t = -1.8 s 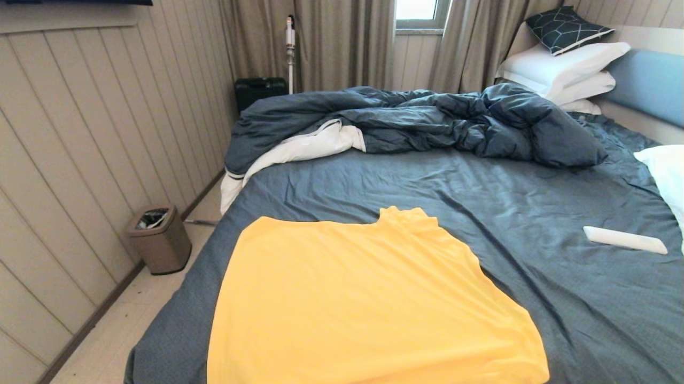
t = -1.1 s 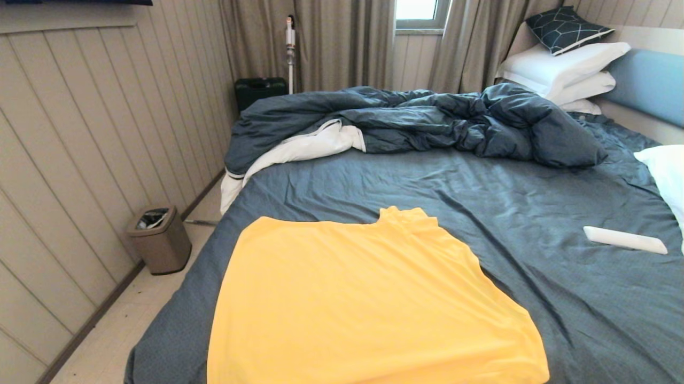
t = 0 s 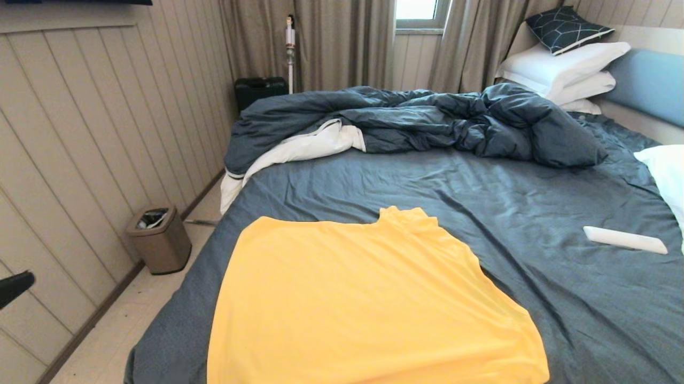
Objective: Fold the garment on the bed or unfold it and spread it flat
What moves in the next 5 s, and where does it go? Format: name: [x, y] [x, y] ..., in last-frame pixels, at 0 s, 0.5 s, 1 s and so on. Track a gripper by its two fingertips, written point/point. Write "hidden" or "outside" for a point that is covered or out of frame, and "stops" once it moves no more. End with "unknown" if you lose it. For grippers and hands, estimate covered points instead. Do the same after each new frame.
robot's left gripper: [32, 280]/[33, 280] [178, 308]/[179, 308] [212, 334]/[221, 333] [192, 340]/[224, 330] [196, 351]/[235, 336] [207, 360]/[249, 344] [221, 353]/[255, 341] [237, 350]/[237, 349] [236, 342]/[237, 341] [219, 314]/[220, 313] [220, 313]/[221, 312]
robot's right gripper: outside [578, 309]/[580, 310] [552, 349]/[567, 354] [536, 316]/[576, 331] [530, 295]/[579, 314] [527, 289]/[580, 309] [528, 288]/[582, 309] [531, 291]/[587, 313] [536, 289]/[592, 312] [538, 291]/[595, 315] [522, 325]/[575, 349]

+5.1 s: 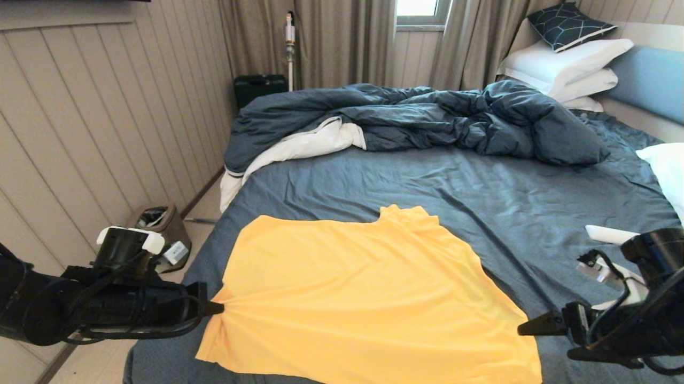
yellow T-shirt: [364, 304] [364, 304] [364, 304] [364, 304] [364, 304] [364, 304] [365, 301] [365, 293] [364, 280] [363, 273] [362, 272]
robot's left gripper: [219, 312]/[220, 311] [218, 313]/[218, 313] [218, 314]/[219, 313] [220, 314]/[221, 313] [222, 314]/[223, 313] [223, 313]/[224, 313] [221, 311]/[222, 310] [221, 283]/[222, 283] [228, 271]/[229, 270] [230, 265]/[231, 264] [230, 274]/[234, 272]
robot's right gripper: [517, 332]/[569, 354] [501, 358]/[550, 375] outside outside outside outside outside [506, 338]/[507, 339] [491, 295]/[492, 295] [473, 277]/[474, 278] [462, 280]/[464, 280]

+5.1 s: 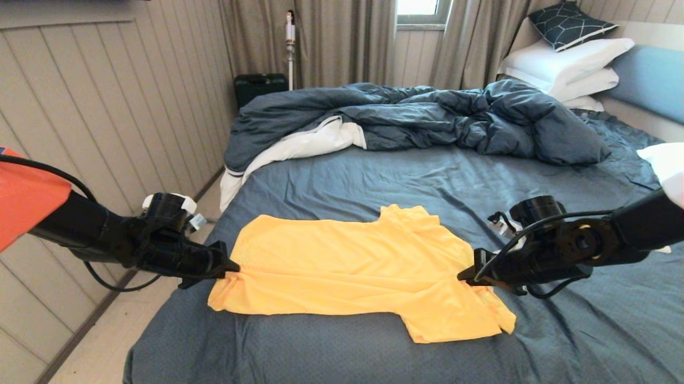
robot's left gripper: [226, 277]/[237, 271] [205, 288]/[234, 272] [186, 299]/[224, 280] [207, 315]/[226, 306] [235, 318]/[236, 318] [244, 313]/[245, 312] stops
robot's right gripper: [459, 279]/[467, 283] [461, 277]/[489, 289] [481, 287]/[518, 302] [494, 315]/[527, 326] [498, 330]/[499, 331] [483, 344]/[493, 347] [469, 339]/[502, 347] [456, 328]/[496, 337] [461, 331]/[488, 338] [474, 332]/[475, 332] [469, 297]/[470, 297]

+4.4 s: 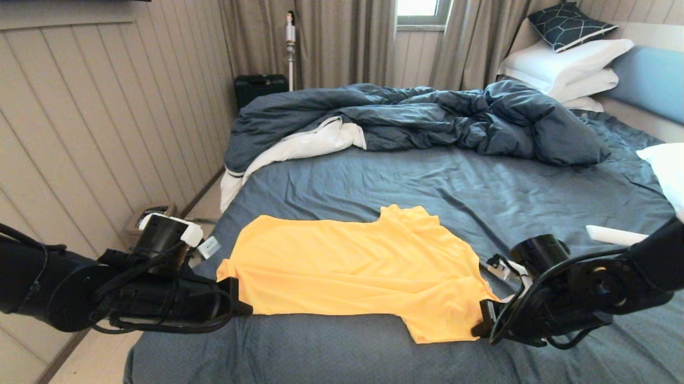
robot's left gripper: [248, 313]/[249, 313] [248, 314]/[249, 314] [250, 307]/[251, 307] [252, 281]/[253, 280] [252, 266]/[252, 265] [252, 261]/[253, 260] [251, 262]/[252, 262] [248, 267]/[249, 266] [250, 269]/[251, 269] [253, 275]/[254, 275] [255, 277]/[256, 277]
robot's right gripper: [474, 334]/[476, 335] [471, 309]/[473, 309] [459, 263]/[460, 264] [445, 238]/[446, 239] [441, 234]/[443, 235] [438, 238]/[446, 242] [437, 236]/[464, 248] [451, 256]/[453, 256] [431, 268]/[441, 269] [407, 268]/[437, 270] [403, 268]/[431, 268]

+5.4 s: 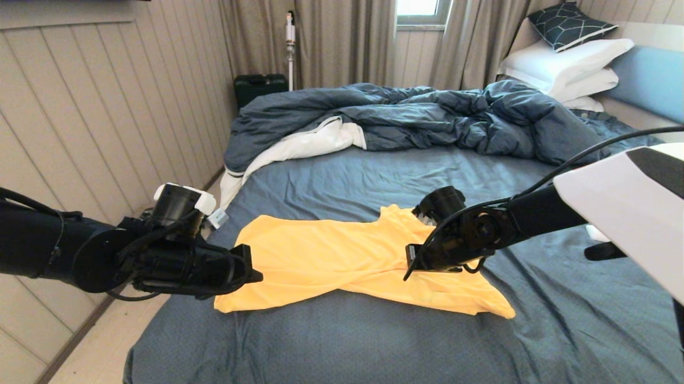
robot's left gripper: [258, 280]/[259, 280] [260, 284]/[261, 283] [259, 282]/[260, 282] [258, 280]/[259, 280] [258, 281]/[259, 280] [260, 291]/[261, 290] [261, 293]/[262, 293] [249, 286]/[263, 293] [240, 304]/[271, 328] [237, 290]/[271, 318] [239, 295]/[263, 316]
robot's right gripper: [414, 268]/[415, 268] [410, 253]/[411, 253] [408, 238]/[409, 238] [399, 244]/[418, 245] [404, 246]/[436, 248] [458, 264]/[459, 264] [505, 293]/[506, 293] [512, 303]/[514, 303] stops

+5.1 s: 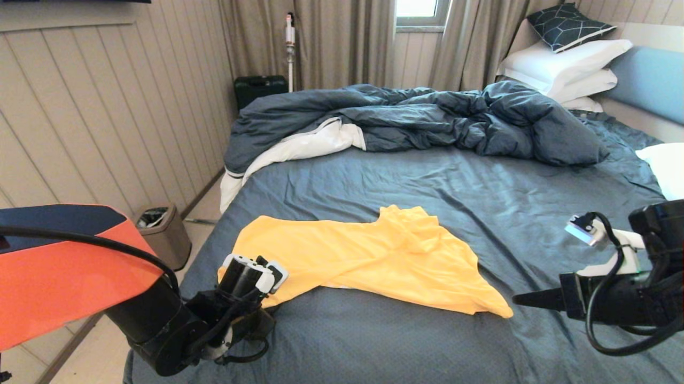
robot's left gripper: [240, 296]/[261, 314] [248, 294]/[249, 295] [251, 269]/[252, 270] [241, 237]/[242, 237] [251, 234]/[252, 235] [249, 230]/[263, 238] [235, 216]/[263, 232] [229, 208]/[262, 225] [227, 210]/[262, 227] [208, 221]/[250, 236] [193, 264]/[236, 249]
robot's right gripper: [514, 300]/[515, 300] [512, 302]/[514, 302] [511, 302]/[512, 303] [508, 304]/[509, 304] [505, 300]/[506, 301] [505, 301]/[506, 301] [506, 300]/[507, 300] [506, 300]/[507, 300] [506, 300]/[507, 300] [510, 294]/[511, 295] [520, 279]/[522, 280]

